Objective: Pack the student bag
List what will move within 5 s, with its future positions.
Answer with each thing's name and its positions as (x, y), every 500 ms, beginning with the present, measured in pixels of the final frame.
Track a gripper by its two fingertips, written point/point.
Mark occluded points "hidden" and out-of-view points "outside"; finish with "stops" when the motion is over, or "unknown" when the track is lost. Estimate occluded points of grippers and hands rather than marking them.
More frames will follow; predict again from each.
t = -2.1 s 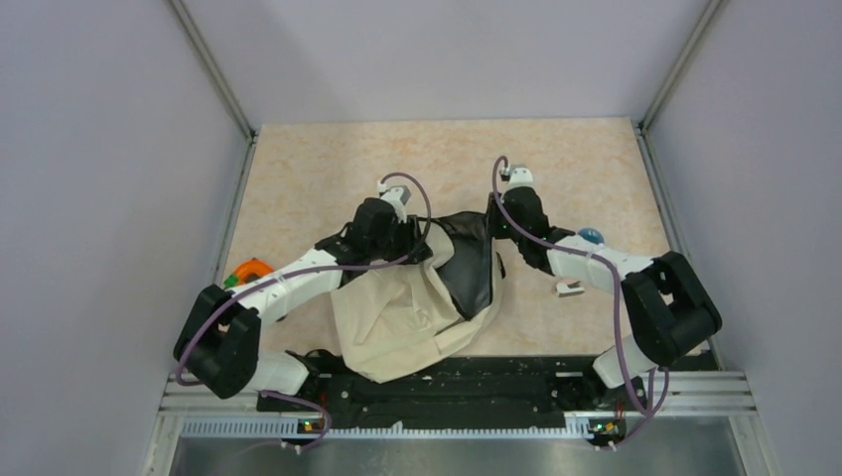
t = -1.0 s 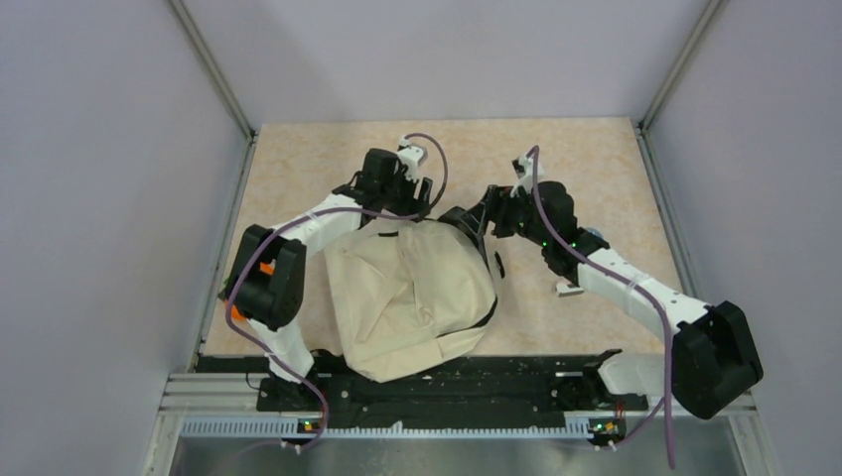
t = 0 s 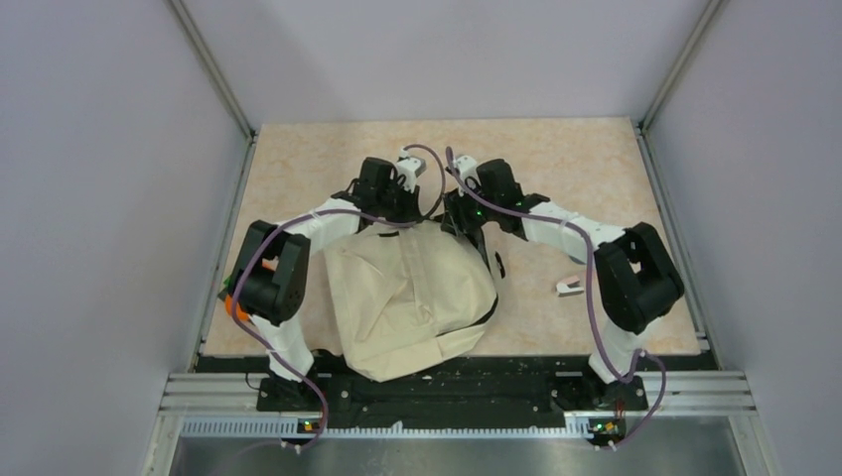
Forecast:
robot's left gripper: (419, 219)/(421, 220) (421, 220)/(422, 220) (421, 219)/(422, 220) (419, 218)/(420, 219) (409, 214)/(411, 214) (388, 208)/(389, 208) (371, 206)/(381, 205) (408, 182)/(424, 193) (450, 194)/(460, 211) (454, 204)/(461, 220) (465, 215)/(465, 215)
robot's right gripper: (442, 228)/(454, 219) (438, 226)/(450, 219) (435, 222)/(438, 220) (443, 219)/(443, 219) (462, 217)/(462, 217) (472, 227)/(473, 227) (474, 237)/(474, 237) stops

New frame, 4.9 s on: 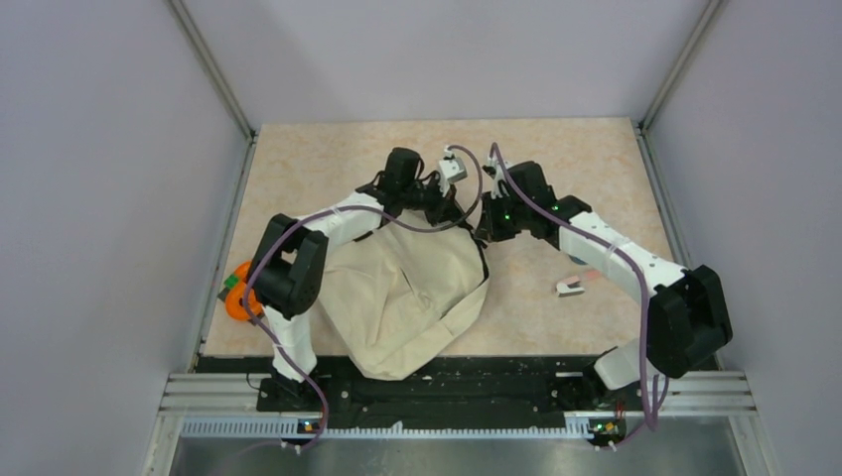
cream backpack with black trim: (400, 287) (401, 284) (403, 273) (407, 263) (407, 255) (407, 247) (407, 239) stops
robot's left gripper: (465, 216)/(465, 216) (462, 199)/(462, 199) (451, 176)/(451, 176) (437, 153)/(437, 153) (411, 139)/(411, 139) (401, 146)/(416, 147) (418, 173)/(439, 177) (427, 189)/(446, 193) (449, 204)/(467, 213) (450, 206)/(459, 210) (458, 208)/(463, 211)
robot's right gripper: (476, 235)/(476, 235) (478, 242)/(478, 242) (471, 248)/(471, 248) (462, 244)/(462, 244) (459, 270)/(459, 270) (461, 266)/(473, 266) (462, 207)/(487, 206) (455, 191)/(472, 188) (467, 189)/(468, 189) stops

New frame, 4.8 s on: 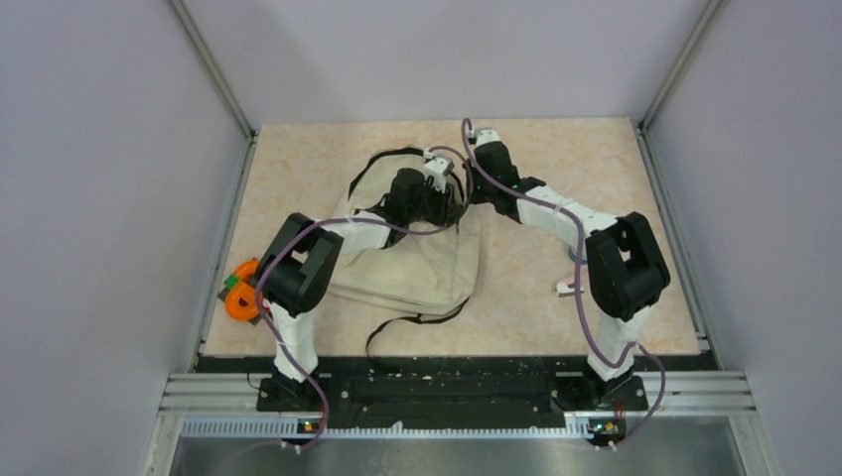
robot's left gripper: (454, 207)/(462, 211) (461, 210)/(461, 210) (463, 212)/(463, 212) (465, 226)/(465, 226) (447, 221)/(468, 236) (373, 216)/(404, 226) (339, 223)/(371, 224) (330, 221)/(363, 219) (325, 220)/(358, 216) (335, 223)/(357, 221) (347, 226)/(351, 226)
robot's right gripper: (468, 190)/(469, 190) (459, 192)/(468, 191) (467, 192)/(467, 192) (467, 186)/(467, 186) (457, 187)/(471, 183) (472, 204)/(498, 200) (466, 275)/(485, 277) (458, 266)/(471, 267) (463, 272)/(473, 273) (471, 249)/(471, 249) (471, 248)/(472, 248)

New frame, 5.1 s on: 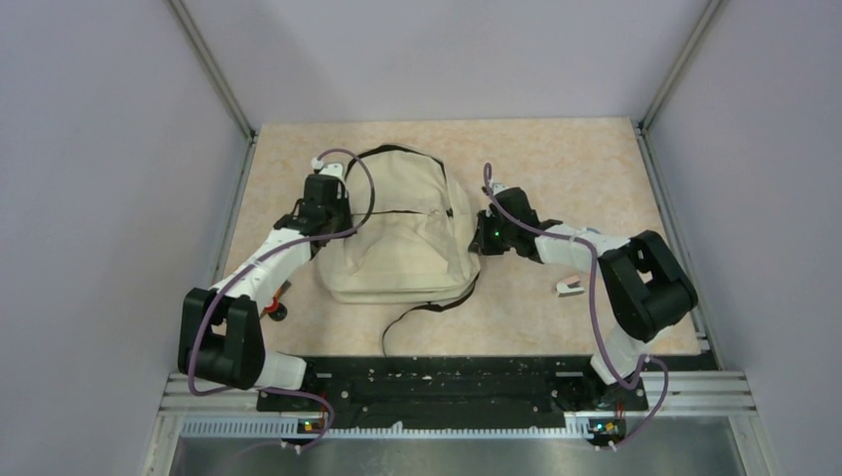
robot's left gripper: (348, 226)/(351, 226) (353, 224)/(353, 224) (352, 225)/(356, 225) (350, 227)/(353, 227) (344, 226)/(348, 226) (351, 226)/(351, 226) (394, 225)/(394, 225) (457, 213)/(457, 213) (453, 214)/(466, 217) (383, 241)/(417, 244) (370, 284)/(397, 275)
robot's right gripper: (471, 248)/(472, 248) (471, 248)/(471, 248) (471, 248)/(471, 248) (470, 248)/(471, 248) (470, 248)/(470, 248) (470, 248)/(470, 248) (469, 249)/(469, 249) (469, 250)/(469, 250) (468, 248)/(475, 247) (441, 209)/(460, 198) (390, 215)/(406, 199)

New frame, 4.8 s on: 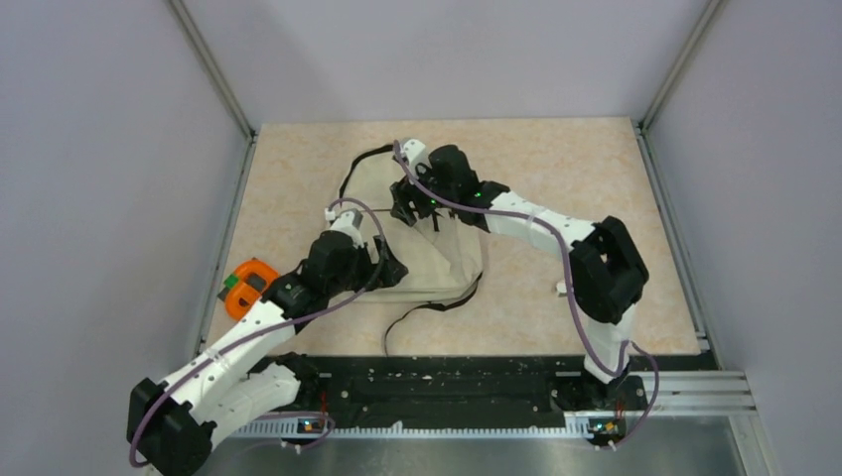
cream backpack with black trim: (404, 229) (404, 229) (404, 229) (409, 237) (417, 252) (426, 266) (428, 270) (429, 268) stops
robot's left gripper: (375, 274)/(405, 269) (372, 287)/(398, 276) (367, 287)/(393, 276) (358, 269)/(385, 258) (358, 175)/(385, 170) (394, 230)/(421, 236) (396, 240)/(420, 245) (407, 239)/(407, 239) (386, 222)/(386, 222) stops
robot's right gripper: (393, 212)/(409, 196) (390, 213)/(404, 198) (392, 203)/(399, 195) (409, 204)/(410, 203) (427, 238)/(427, 237) (426, 241)/(426, 240) (427, 240)/(427, 240) (437, 240)/(437, 240) (449, 245)/(449, 245) (480, 218)/(515, 216) (568, 235)/(607, 248)

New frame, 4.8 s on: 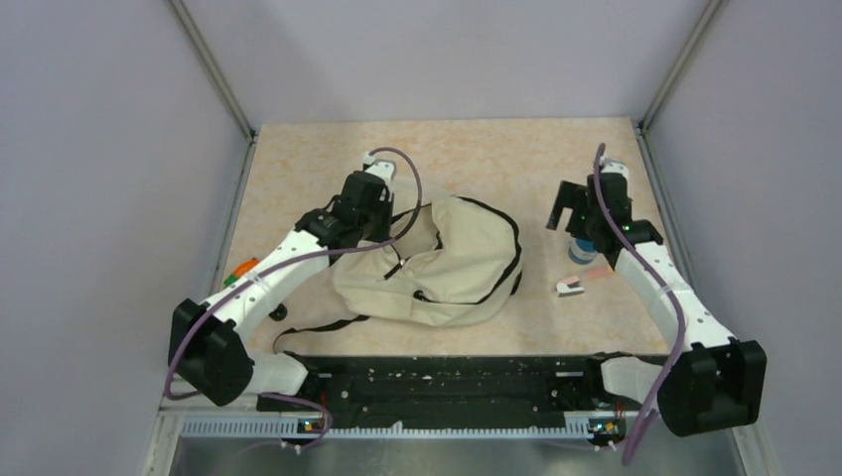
cream backpack with black trim: (430, 262) (427, 263) (424, 264) (422, 264) (422, 264) (421, 264) (420, 264) (420, 264) (413, 259) stops
small blue round jar: (585, 246) (585, 241) (585, 236) (550, 227) (454, 222) (410, 237) (399, 234) (399, 234) hidden hidden (384, 229)
robot's right gripper: (553, 218)/(593, 228) (569, 240)/(605, 253) (574, 243)/(598, 251) (565, 209)/(590, 216) (435, 222)/(457, 214) (405, 245)/(427, 234) (388, 238)/(408, 225) (402, 241)/(431, 225) (390, 231)/(403, 223) (378, 224)/(390, 216) (376, 242)/(384, 238)

